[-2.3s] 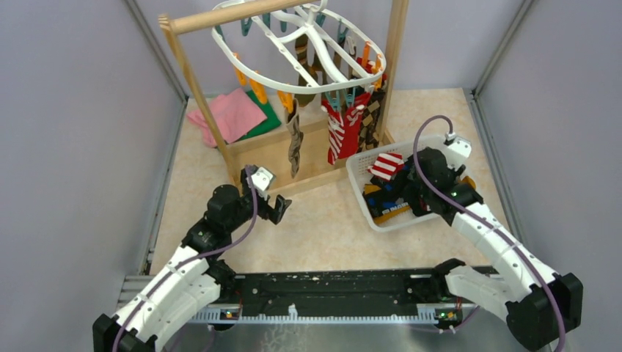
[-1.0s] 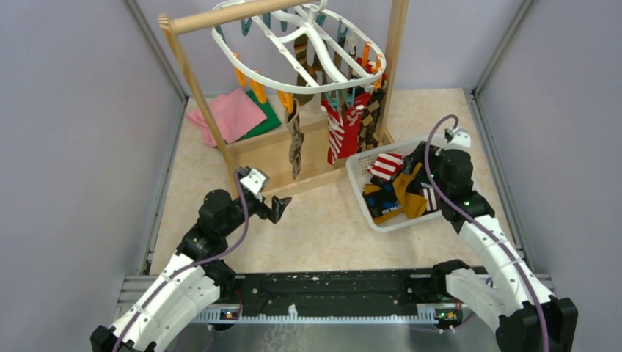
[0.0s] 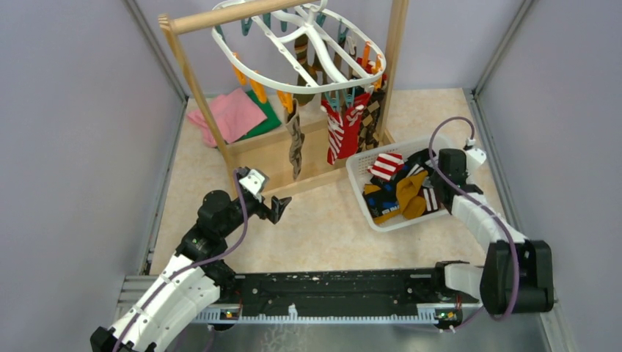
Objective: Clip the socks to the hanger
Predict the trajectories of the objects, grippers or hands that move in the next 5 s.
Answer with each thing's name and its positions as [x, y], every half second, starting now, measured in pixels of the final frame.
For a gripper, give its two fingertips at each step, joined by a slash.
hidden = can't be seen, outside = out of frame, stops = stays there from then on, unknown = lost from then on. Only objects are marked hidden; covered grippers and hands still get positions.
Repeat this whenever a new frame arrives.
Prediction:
tan sock with maroon striped cuff: hidden hidden [436, 156] hidden hidden hidden [443, 186] stops
mustard yellow sock: [411, 194] [411, 195] [411, 195] [411, 196] [411, 197] [411, 200] [412, 191] [418, 156] [408, 179] [408, 196] [408, 202]
black sock with white stripes: [426, 180] [427, 181] [428, 182] [429, 184] [429, 186] stops
robot's left gripper: [268, 179]/[291, 197] [268, 179]/[291, 197] [268, 179]/[291, 197] [268, 180]/[291, 197] [272, 180]/[294, 196] [273, 180]/[295, 194] [274, 166]/[298, 176] [267, 159]/[291, 164] stops
robot's right gripper: [440, 177]/[441, 178] [431, 145]/[432, 145] [435, 133]/[436, 133] [422, 155]/[436, 159] [406, 159]/[425, 160] [395, 184]/[419, 186] [420, 173]/[421, 173] [424, 140]/[425, 140] [409, 186]/[426, 188] [385, 157]/[402, 161] [394, 157]/[395, 158]

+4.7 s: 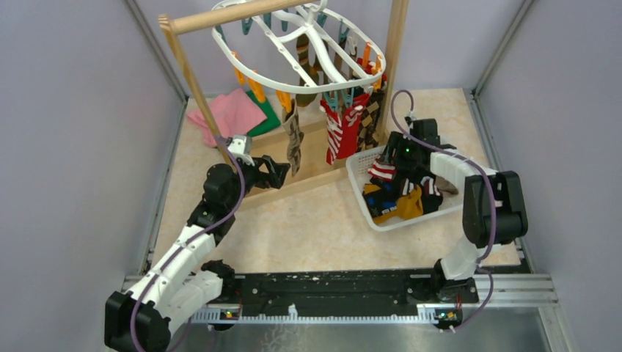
tan sock with maroon striped cuff: [445, 183] [445, 181] [445, 181] [445, 180] [445, 180] [445, 180] [445, 180] [445, 180] [445, 180] [444, 181] [431, 159]
red and white striped sock: [383, 169] [384, 170] [383, 170] [383, 171] [387, 169] [399, 164] [406, 161] stops
robot's right gripper: [379, 161]/[393, 164] [418, 139]/[419, 139] [406, 153]/[409, 154] [401, 160]/[419, 161] [379, 167]/[389, 167] [391, 175]/[398, 175] [394, 163]/[406, 162] [378, 184]/[390, 182] [416, 168]/[431, 168] [436, 176]/[452, 177] [447, 149]/[448, 149]

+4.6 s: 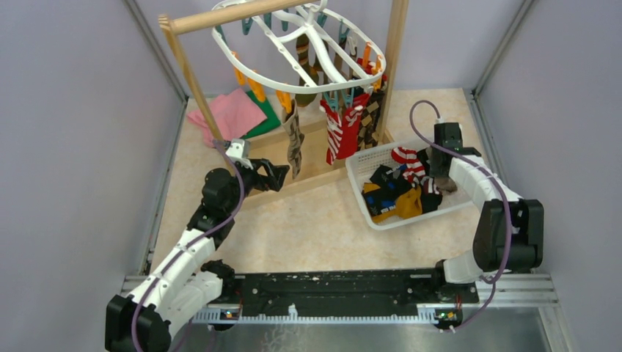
tan sock with maroon striped cuff: [444, 181] [427, 151] [409, 122] [368, 154] [326, 191] [315, 202] [312, 207] [313, 210] [298, 218] [294, 214] [294, 203]
robot's left gripper: [264, 160]/[287, 165] [265, 157]/[288, 165] [279, 156]/[297, 175] [291, 182]/[299, 209] [298, 197]/[301, 222] [299, 198]/[304, 215] [299, 205]/[301, 220] [302, 212]/[302, 212] [291, 195]/[291, 195] [288, 190]/[288, 190] [288, 177]/[288, 177]
robot's right gripper: [440, 174]/[447, 174] [455, 125]/[455, 125] [422, 110]/[423, 110] [358, 149]/[359, 149] [323, 188]/[324, 187] [318, 193]/[318, 192] [318, 196]/[318, 195] [320, 199]/[320, 198] [330, 208]/[335, 191] [321, 212]/[327, 188] [306, 215]/[311, 195]

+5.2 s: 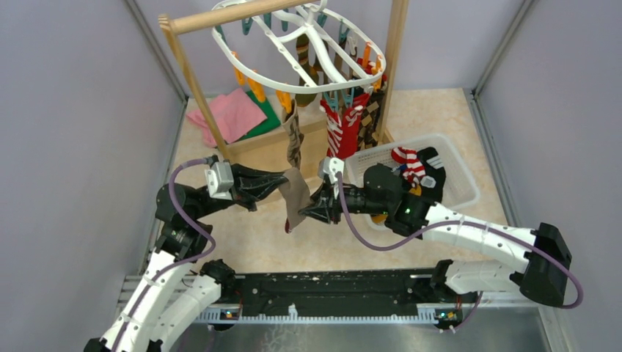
tan sock with maroon striped cuff: [294, 198] [320, 199] [346, 200] [344, 199] [338, 197] [335, 196] [334, 196] [329, 204] [320, 219] [316, 229] [318, 232]
robot's left gripper: [291, 174]/[291, 174] [284, 175]/[295, 203] [299, 197]/[303, 227] [311, 200]/[315, 226] [325, 208]/[328, 230] [328, 207]/[333, 220] [333, 216]/[333, 216] [318, 210]/[318, 210] [318, 211]/[318, 211] [318, 210]/[318, 210] [313, 213]/[313, 205]
robot's right gripper: [298, 211]/[299, 206] [330, 193]/[331, 192] [356, 197]/[357, 197] [351, 195]/[351, 195] [343, 191]/[344, 191] [341, 190]/[341, 190] [346, 188]/[347, 187] [346, 191]/[368, 178] [329, 219]/[336, 188] [316, 226]/[317, 206] [320, 212]/[320, 210]

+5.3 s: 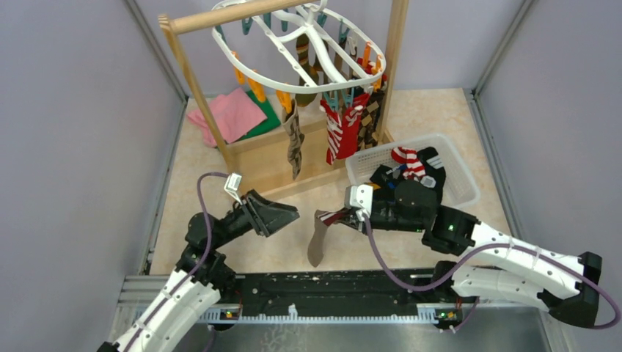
tan sock with maroon striped cuff: [320, 234] [317, 233] [314, 231] [310, 233] [313, 229] [315, 224] [310, 223] [302, 221] [299, 217] [300, 213] [294, 202]
robot's left gripper: [297, 208]/[299, 212] [299, 193]/[306, 221] [310, 188]/[313, 214] [315, 189]/[316, 211] [312, 189]/[314, 209] [315, 196]/[315, 204] [311, 200]/[311, 200] [300, 190]/[300, 190] [300, 190]/[300, 190] [299, 190]/[299, 190] [259, 151]/[273, 164]
robot's right gripper: [329, 217]/[330, 215] [337, 208]/[338, 207] [321, 213]/[321, 212] [317, 212]/[317, 211] [318, 215]/[318, 214] [317, 216]/[317, 215] [315, 216]/[314, 208] [318, 206]/[321, 178] [307, 200]/[309, 185] [305, 189]/[306, 188] [294, 172]/[294, 171]

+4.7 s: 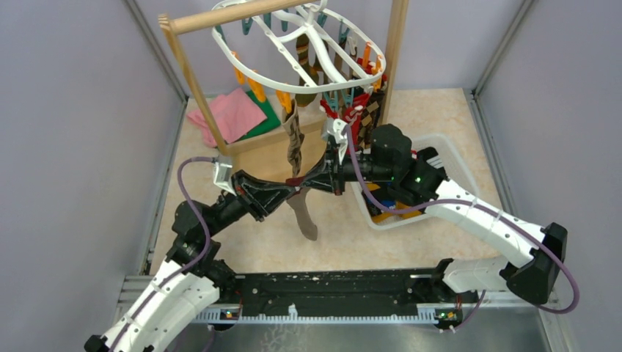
tan sock with maroon striped cuff: [301, 208] [290, 198] [286, 193] [286, 190] [287, 190] [287, 190] [287, 191] [287, 191] [266, 175] [272, 154] [275, 147]
robot's left gripper: [294, 185]/[295, 187] [239, 123]/[262, 137] [242, 89]/[275, 99] [235, 93]/[263, 97] [246, 88]/[264, 90] [252, 85]/[266, 88] [254, 79]/[266, 83] [259, 79]/[261, 80] stops
robot's right gripper: [299, 183]/[299, 182] [290, 169]/[290, 168] [284, 164]/[285, 163] [286, 161]/[286, 160] [288, 161]/[288, 160] [287, 162]/[288, 161] [287, 162]/[287, 161] [287, 162]/[287, 162] [266, 144]/[267, 143] [270, 129]/[271, 128] [279, 115]/[280, 115]

